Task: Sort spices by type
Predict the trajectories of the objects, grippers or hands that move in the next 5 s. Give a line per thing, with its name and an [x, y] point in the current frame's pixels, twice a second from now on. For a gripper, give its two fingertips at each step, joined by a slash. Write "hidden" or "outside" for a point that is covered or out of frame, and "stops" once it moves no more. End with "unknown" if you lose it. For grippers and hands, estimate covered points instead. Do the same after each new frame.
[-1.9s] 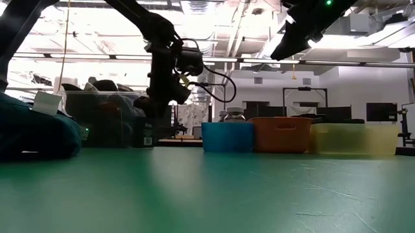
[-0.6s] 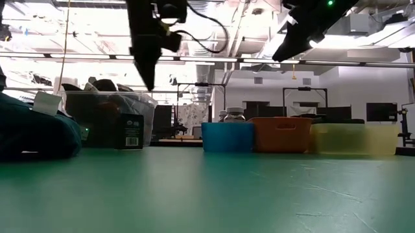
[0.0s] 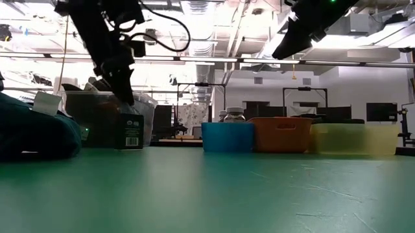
dark spice tin with barcode: [130, 132] [130, 132] [130, 132] [134, 132] [151, 114] [170, 87] [170, 82] [171, 80] [173, 77] [177, 76] [195, 78]
robot's left gripper: [128, 102]/[133, 104] [128, 113]/[134, 117] [124, 128]/[129, 133] [129, 130]/[131, 134] [148, 121]/[148, 121] [169, 92]/[167, 89] [168, 86]/[166, 82] [171, 84]/[169, 82] [172, 80]/[170, 77] [177, 73]/[174, 72] [177, 78]/[172, 76]
robot's right gripper: [273, 60]/[278, 62] [273, 60]/[278, 62] [273, 60]/[278, 62] [273, 60]/[278, 62] [251, 74]/[250, 75] [195, 63]/[198, 67] [176, 41]/[181, 54] [162, 50]/[169, 61] [162, 52]/[169, 62] [163, 52]/[167, 60] [169, 63]/[173, 68]

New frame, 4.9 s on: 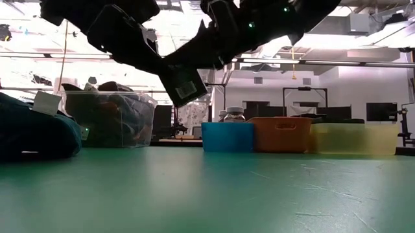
dark spice tin with barcode: [181, 80] [251, 73] [308, 82] [341, 93] [355, 98] [361, 103] [359, 116] [355, 131] [355, 136] stops
robot's left gripper: [177, 76]/[173, 74] [165, 77]/[165, 77] [167, 87]/[168, 87] [165, 90]/[164, 90] [163, 92]/[162, 93] [164, 91]/[163, 92] [167, 89]/[166, 89] [166, 90]/[165, 90] [166, 90]/[165, 90] [168, 82]/[167, 82] [148, 39]/[146, 32]
robot's right gripper: [166, 60]/[170, 65] [226, 60]/[228, 63] [299, 71]/[305, 72] [324, 85]/[334, 84] [339, 93]/[351, 91] [348, 97]/[360, 94] [345, 121]/[358, 120] [342, 125]/[355, 124] [338, 125]/[356, 124] [324, 101]/[340, 101] [320, 53]/[326, 61]

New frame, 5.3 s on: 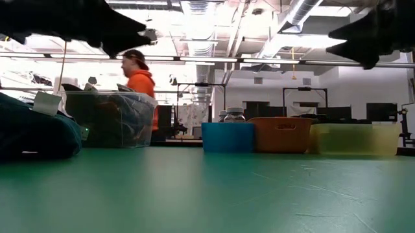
robot's left gripper: [151, 39]/[147, 28] [156, 54]/[153, 45] [135, 66]/[133, 60] [110, 66]/[93, 53] [85, 63]/[54, 46] [85, 66]/[54, 49] stops
robot's right gripper: [329, 40]/[328, 54] [335, 28]/[323, 41] [332, 45]/[324, 54] [332, 52]/[324, 62] [334, 75]/[326, 83] stops

